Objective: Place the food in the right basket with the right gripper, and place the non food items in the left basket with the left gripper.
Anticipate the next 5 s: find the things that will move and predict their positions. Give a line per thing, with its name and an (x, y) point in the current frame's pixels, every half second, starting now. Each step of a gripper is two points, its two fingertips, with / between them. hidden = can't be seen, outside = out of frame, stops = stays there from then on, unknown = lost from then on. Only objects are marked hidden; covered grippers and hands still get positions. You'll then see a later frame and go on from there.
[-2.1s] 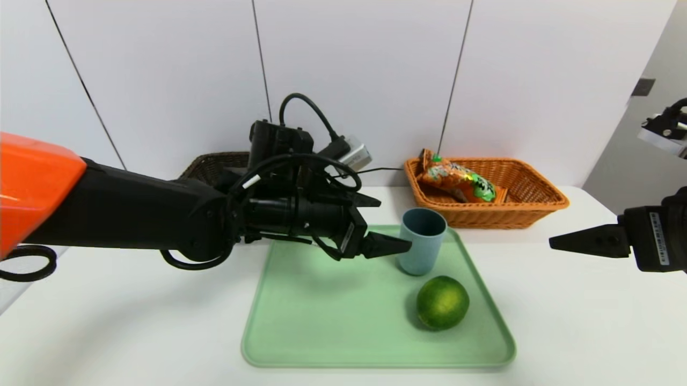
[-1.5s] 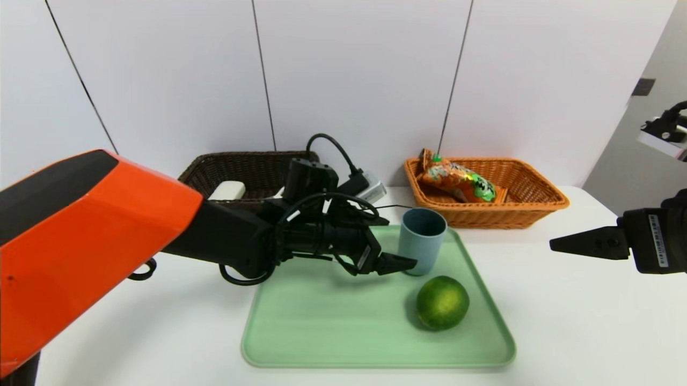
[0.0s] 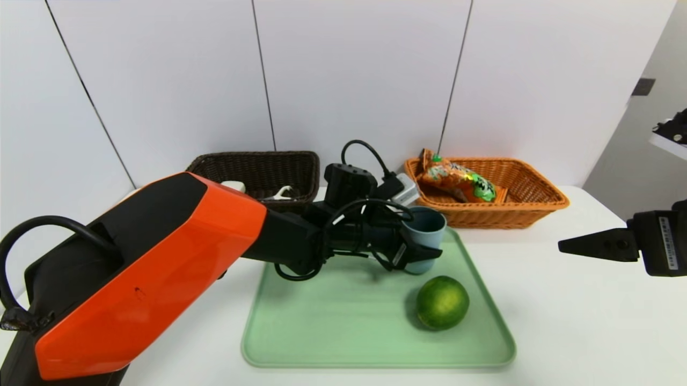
blue cup: (423, 240) (403, 203) (365, 165) (308, 144) (275, 153) (270, 168) (271, 174) stops
left gripper: (442, 253)/(419, 220) (424, 214)/(403, 186) (388, 172)/(370, 152) (331, 148)/(315, 135) (295, 154)/(283, 144) (288, 169)/(278, 159) (286, 170)/(275, 160) (278, 150)/(267, 143) (260, 134)/(253, 132) (243, 168)/(238, 165) (230, 234)/(223, 231)
right gripper: (558, 247)/(561, 242) (560, 247)/(562, 242) (560, 247)/(563, 242) (561, 250)/(564, 246) (562, 256)/(565, 252) (562, 257)/(566, 253) (562, 257)/(566, 253) (562, 258)/(566, 253) (550, 256)/(554, 252) (509, 253)/(511, 249) (443, 253)/(445, 249)

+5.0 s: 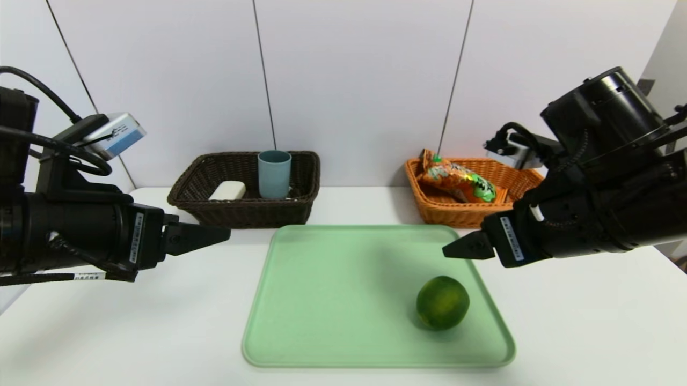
green lime: (442, 302) (442, 302) (442, 302) (442, 302) (442, 302) (442, 302) (442, 302) (439, 301) (451, 274) (474, 228) (490, 195)
left gripper: (230, 234)/(223, 231) (228, 240)/(222, 237) (230, 244)/(224, 240) (231, 250)/(225, 246) (232, 255)/(225, 251) (232, 256)/(225, 253) (231, 259)/(225, 256) (230, 265)/(224, 262) stops
right gripper: (443, 253)/(445, 249) (417, 263)/(419, 259) (420, 279)/(424, 270) (445, 307)/(445, 275) (468, 331)/(450, 263) (462, 327)/(442, 268) (454, 327)/(430, 278) (450, 328)/(425, 286) (456, 302)/(438, 261) (471, 255)/(465, 210) (480, 219)/(483, 176)

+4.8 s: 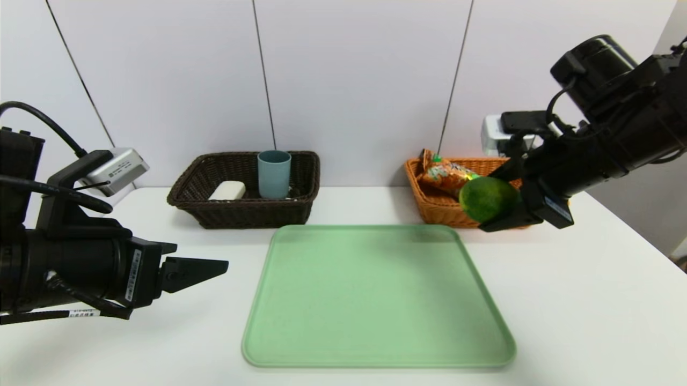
green lime: (488, 200) (493, 188) (497, 175) (500, 172) (503, 178) (507, 184) (512, 190) stops
left gripper: (228, 266)/(221, 263) (227, 267)/(221, 264) (227, 269)/(220, 265) (227, 271)/(220, 268) (218, 262)/(212, 259) (203, 243)/(197, 240) (188, 223)/(182, 221) (144, 232)/(138, 229) (55, 322)/(50, 316) outside outside
right gripper: (480, 227)/(482, 179) (481, 208)/(486, 172) (482, 188)/(489, 166) (481, 183)/(491, 166) (494, 186)/(503, 171) (520, 188)/(526, 177) (546, 189)/(549, 183) (630, 216)/(632, 211) outside outside outside

